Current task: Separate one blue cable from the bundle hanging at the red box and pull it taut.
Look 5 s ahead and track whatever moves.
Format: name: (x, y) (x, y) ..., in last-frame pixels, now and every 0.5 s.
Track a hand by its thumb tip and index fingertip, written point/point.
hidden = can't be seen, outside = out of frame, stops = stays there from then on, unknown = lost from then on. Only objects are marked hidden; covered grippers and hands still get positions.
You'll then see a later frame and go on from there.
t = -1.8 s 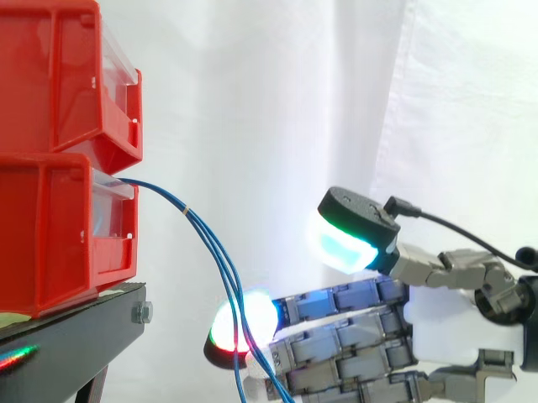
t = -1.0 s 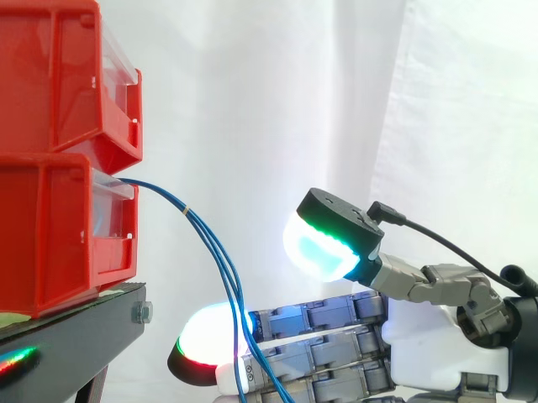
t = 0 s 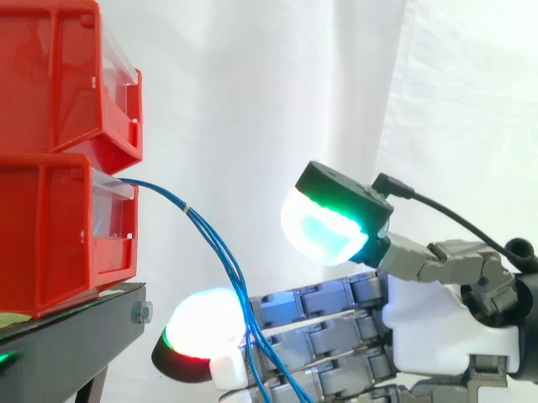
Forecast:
blue cable: (234, 270) (246, 266) (259, 262) (272, 258) (313, 258) (319, 254) (316, 255) (313, 254) (312, 252) (307, 261) (304, 256)
blue cable with yellow tag: (237, 268) (245, 267) (252, 266) (260, 265) (335, 238) (338, 235) (329, 244) (285, 247) (260, 246) (258, 248) (256, 248)
blue cable: (227, 269) (236, 268) (245, 268) (255, 267) (327, 252) (335, 242) (318, 251) (272, 255) (248, 253) (247, 256) (246, 258)
five-fingered robot hand: (288, 220)/(181, 313) (286, 210)/(196, 293) (283, 200)/(210, 273) (281, 191)/(225, 254) (276, 191)/(258, 206) (278, 171)/(257, 196) (279, 177)/(258, 198) (283, 195)/(268, 206) (280, 185)/(275, 211) (274, 175)/(262, 225) (274, 184)/(256, 243)

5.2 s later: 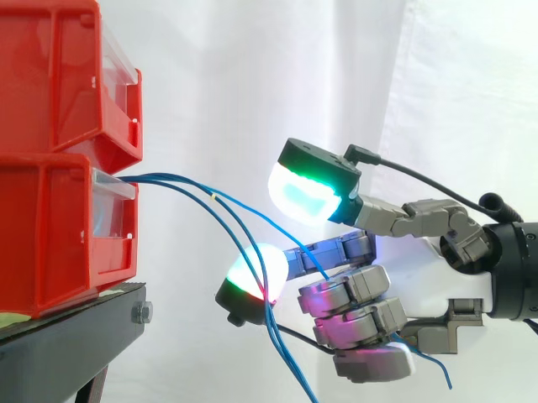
blue cable: (304, 249) (299, 222) (294, 195) (291, 196) (291, 205) (291, 206) (291, 202) (292, 197) (290, 202) (289, 190) (288, 181)
five-fingered robot hand: (275, 190)/(259, 249) (294, 172)/(282, 226) (313, 153)/(304, 204) (311, 160)/(307, 206) (298, 161)/(289, 211) (294, 163)/(283, 216) (295, 166)/(285, 220) (297, 170)/(287, 225) (297, 201)/(298, 222) (304, 168)/(305, 206) (300, 182)/(302, 196)

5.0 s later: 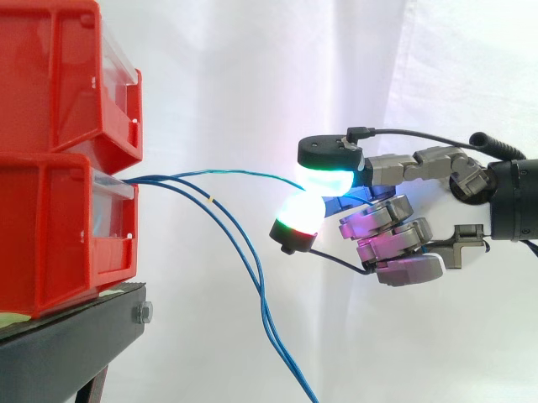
blue cable: (288, 181) (287, 181) (284, 177) (283, 173) (283, 174) (283, 174) (283, 172) (283, 174) (283, 186) (283, 199) (284, 206)
five-fingered robot hand: (300, 182)/(302, 196) (298, 177)/(302, 196) (298, 180)/(300, 195) (303, 156)/(304, 191) (300, 172)/(304, 192) (300, 174)/(304, 191) (301, 167)/(304, 190) (302, 163)/(304, 191) (301, 169)/(304, 203) (301, 175)/(304, 214) (301, 195)/(310, 220)

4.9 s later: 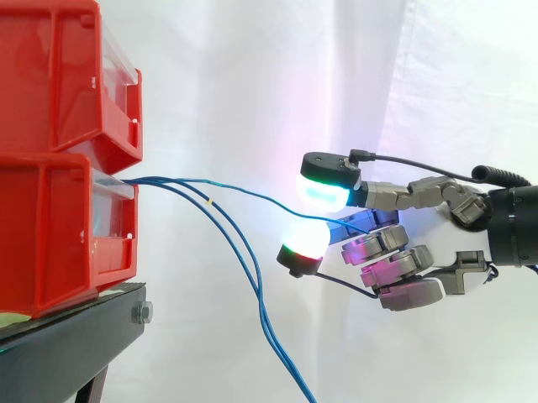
blue cable: (284, 207) (282, 202) (281, 200) (280, 198) (278, 191) (277, 190) (277, 186) (276, 181) (278, 181) (283, 172) (285, 172)
blue cable with yellow tag: (253, 254) (250, 254) (250, 254) (250, 254) (245, 255) (245, 255) (243, 256) (240, 256) (231, 258) (216, 261) (205, 262)
blue cable: (242, 260) (240, 261) (240, 261) (239, 261) (236, 262) (236, 262) (234, 262) (232, 263) (224, 264) (210, 266) (200, 266)
five-fingered robot hand: (302, 194)/(311, 221) (298, 201)/(305, 215) (297, 199)/(305, 213) (298, 201)/(305, 214) (300, 196)/(304, 209) (298, 180)/(303, 208) (298, 184)/(303, 205) (297, 186)/(304, 202) (303, 190)/(312, 206) (312, 181)/(324, 200) (315, 183)/(328, 203)

